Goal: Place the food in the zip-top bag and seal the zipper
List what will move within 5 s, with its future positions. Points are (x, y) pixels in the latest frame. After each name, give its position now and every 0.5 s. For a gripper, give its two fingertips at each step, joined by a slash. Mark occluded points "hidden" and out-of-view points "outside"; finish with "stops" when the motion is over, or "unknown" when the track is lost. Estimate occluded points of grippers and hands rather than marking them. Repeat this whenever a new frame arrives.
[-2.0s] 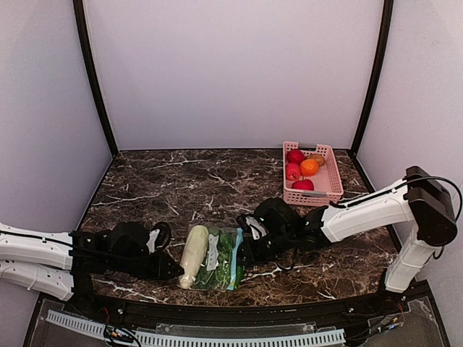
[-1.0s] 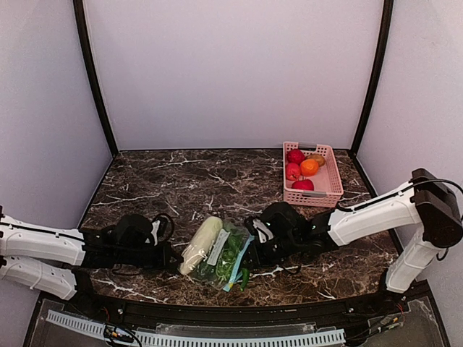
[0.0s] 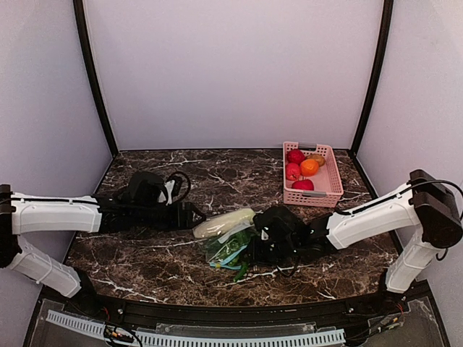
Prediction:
green cucumber: (249, 260) (247, 260) (247, 260) (247, 260) (248, 258) (251, 252) (253, 250) (255, 254) (261, 251) (266, 250) (271, 254)
left gripper: (206, 215)/(205, 220) (209, 252)/(207, 258) (216, 256)/(212, 263) (219, 261)/(216, 265) (220, 262)/(218, 265) (221, 259)/(219, 262) (217, 259)/(216, 262) (219, 257)/(218, 260) stops
right gripper: (243, 254)/(246, 261) (242, 253)/(245, 260) (242, 253)/(245, 260) (242, 253)/(245, 260) (244, 251)/(247, 258) (248, 246)/(251, 254) (250, 243)/(254, 252) (251, 249)/(256, 257) (265, 254)/(268, 265) (277, 258)/(280, 271) (287, 263)/(291, 275)

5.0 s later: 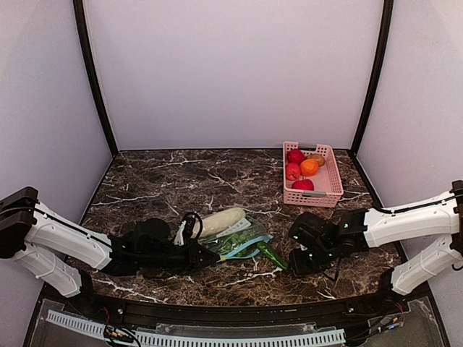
clear zip-top bag with blue zipper: (231, 236) (231, 236) (231, 236) (228, 237) (222, 238) (218, 239) (215, 241) (213, 241) (212, 240) stops
green cucumber: (271, 254) (271, 255) (266, 256) (251, 252) (240, 245) (232, 242) (225, 245) (221, 245) (217, 245) (213, 245) (210, 244)
long white vegetable: (216, 223) (216, 223) (216, 223) (213, 225) (205, 227) (205, 227) (203, 228) (202, 228) stops
bunch of green grapes: (235, 241) (235, 241) (235, 241) (232, 244) (227, 244) (224, 246) (221, 249) stops
left gripper: (221, 256)/(220, 259) (221, 256)/(220, 259) (221, 256)/(220, 259) (219, 258)/(219, 261) (215, 260)/(214, 263) (212, 259)/(211, 262) (206, 247)/(201, 255) (198, 247)/(194, 253) (192, 248)/(189, 252) (186, 248)/(184, 251) (184, 246)/(183, 250)
right gripper: (287, 263)/(291, 275) (285, 266)/(289, 278) (281, 267)/(279, 275) (270, 262)/(269, 269) (259, 247)/(263, 256) (252, 240)/(257, 248) (245, 242)/(250, 252) (238, 243)/(243, 252) (232, 244)/(237, 253) (226, 245)/(230, 253) (220, 246)/(225, 254)

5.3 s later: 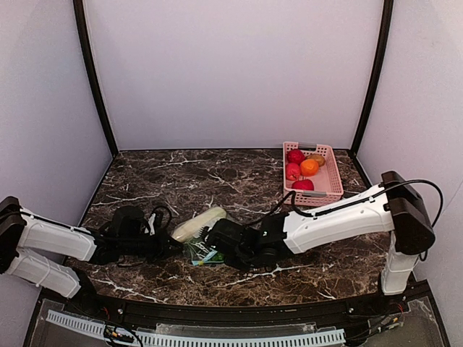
clear zip-top bag with blue zipper: (208, 238) (210, 238) (212, 239) (212, 239) (213, 239) (213, 239) (213, 239) (213, 239) (213, 235) (236, 232) (261, 242)
green cucumber: (208, 243) (210, 244) (211, 245) (211, 245) (212, 245) (212, 245) (213, 244) (213, 244) (213, 239) (232, 239) (257, 249)
long white vegetable: (199, 225) (199, 225) (198, 225) (198, 225) (198, 225) (198, 225) (198, 225) (198, 225) (199, 225) (230, 243) (258, 251)
bunch of green grapes: (218, 244) (221, 241) (223, 241) (223, 241) (223, 241) (223, 241) (223, 240) (223, 240) (223, 238) (243, 225) (265, 237)
left gripper: (183, 245)/(182, 249) (185, 245)/(184, 249) (182, 242)/(180, 246) (192, 259)/(189, 266) (201, 267)/(198, 272) (205, 267)/(202, 271) (203, 267)/(202, 270) (203, 267)/(202, 269) (203, 259)/(202, 262) (208, 230)/(207, 234) (226, 242)/(226, 245)
right gripper: (216, 247)/(222, 255) (240, 254)/(246, 265) (255, 244)/(260, 252) (255, 232)/(260, 239) (250, 229)/(253, 235) (247, 231)/(249, 236) (247, 232)/(250, 236) (247, 232)/(250, 236) (249, 230)/(251, 234) (278, 210)/(280, 214) (303, 223)/(305, 227)

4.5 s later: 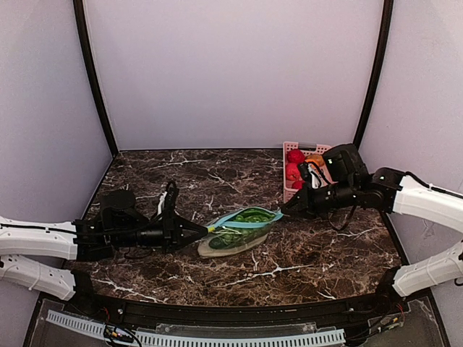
clear zip-top bag with blue zipper: (238, 231) (263, 243) (265, 246) (264, 246) (259, 243) (255, 240) (256, 239) (257, 241) (257, 244) (256, 248) (257, 251)
green cucumber: (234, 239) (259, 250) (259, 252) (259, 253) (256, 250) (251, 247) (252, 247) (253, 247) (251, 250) (249, 253) (249, 257)
long white vegetable: (232, 244) (260, 252) (261, 253) (260, 252) (255, 250) (250, 247) (250, 247) (250, 247) (248, 251) (246, 255) (245, 259)
bunch of green grapes: (245, 224) (267, 238) (266, 244) (265, 245) (261, 242) (257, 240) (257, 239) (259, 240) (258, 244) (257, 248) (257, 251)
left gripper: (208, 228)/(208, 232) (228, 244)/(227, 246) (228, 246)/(227, 249) (228, 246)/(227, 249) (227, 245)/(226, 247) (225, 242)/(224, 245) (224, 241)/(224, 244) (222, 241)/(221, 244) (215, 234)/(214, 238) (208, 227)/(207, 232) (206, 226)/(205, 231)
right gripper: (280, 209)/(282, 213) (304, 224)/(307, 228) (295, 215)/(298, 221) (285, 216)/(290, 224) (272, 233)/(280, 242) (272, 232)/(279, 240) (259, 231)/(272, 246) (236, 245)/(249, 252) (235, 243)/(252, 253) (235, 241)/(256, 253) (235, 240)/(257, 254)

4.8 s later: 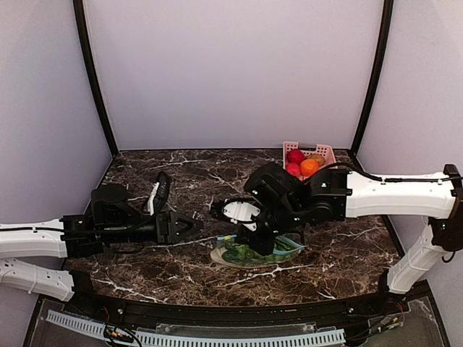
clear zip-top bag with blue zipper: (256, 250) (258, 253) (259, 257) (261, 259) (261, 259) (261, 258) (260, 257) (259, 257) (256, 256) (253, 255) (251, 254)
green cucumber: (248, 256) (250, 260) (251, 264) (253, 266) (253, 266) (254, 266) (253, 265) (252, 265) (250, 264) (248, 264) (245, 263)
long white vegetable: (245, 257) (246, 262) (248, 266) (249, 268) (250, 268) (250, 268) (249, 268) (247, 268) (246, 268) stops
bunch of green grapes: (257, 250) (259, 254) (261, 257) (262, 260) (263, 259) (263, 258) (262, 257) (261, 256) (259, 255) (257, 254) (254, 253)
left gripper: (203, 223)/(202, 228) (213, 232)/(211, 237) (222, 241)/(220, 246) (228, 247)/(226, 251) (228, 247)/(227, 250) (229, 247)/(227, 250) (227, 245)/(226, 248) (225, 243)/(224, 246) (224, 241)/(223, 243) (222, 236)/(221, 239) (217, 232)/(216, 235)
right gripper: (235, 239)/(259, 254) (236, 243)/(253, 253) (237, 246)/(247, 253) (237, 249)/(243, 252) (235, 247)/(239, 250) (231, 243)/(234, 246) (230, 242)/(233, 245) (229, 241)/(232, 244) (230, 239)/(233, 243) (237, 237)/(240, 241) (246, 237)/(248, 240)

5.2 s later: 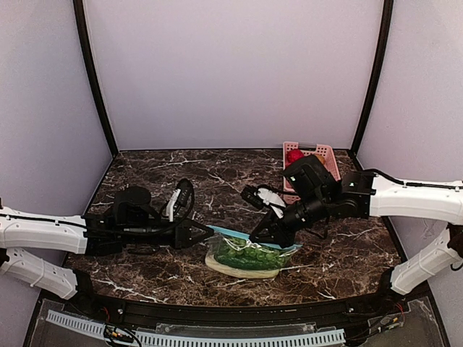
clear zip-top bag with blue zipper: (250, 254) (244, 252) (239, 251) (235, 249) (231, 248) (233, 248) (238, 245) stops
green cucumber: (244, 262) (240, 260) (236, 259) (232, 257) (229, 256) (231, 255) (236, 248) (240, 240) stops
long white vegetable: (242, 267) (239, 266) (235, 264) (232, 263) (229, 262) (231, 263) (236, 260) (239, 255) stops
bunch of green grapes: (252, 252) (247, 250) (242, 248) (238, 246) (234, 245) (236, 242) (241, 236) stops
left gripper: (214, 231)/(213, 233) (208, 229)/(208, 232) (203, 227)/(202, 230) (199, 226)/(198, 229) (194, 225)/(194, 228) (199, 225)/(198, 228) (208, 219)/(207, 222) (213, 207)/(212, 212) (183, 191)/(182, 195) (133, 178)/(131, 185) (113, 173)/(109, 185)
right gripper: (249, 237)/(252, 241) (255, 238)/(257, 241) (259, 237)/(261, 240) (263, 236)/(265, 239) (267, 235)/(269, 239) (269, 234)/(271, 238) (271, 224)/(273, 227) (271, 208)/(276, 213) (293, 185)/(297, 190) (332, 178)/(335, 185) (345, 177)/(348, 189)

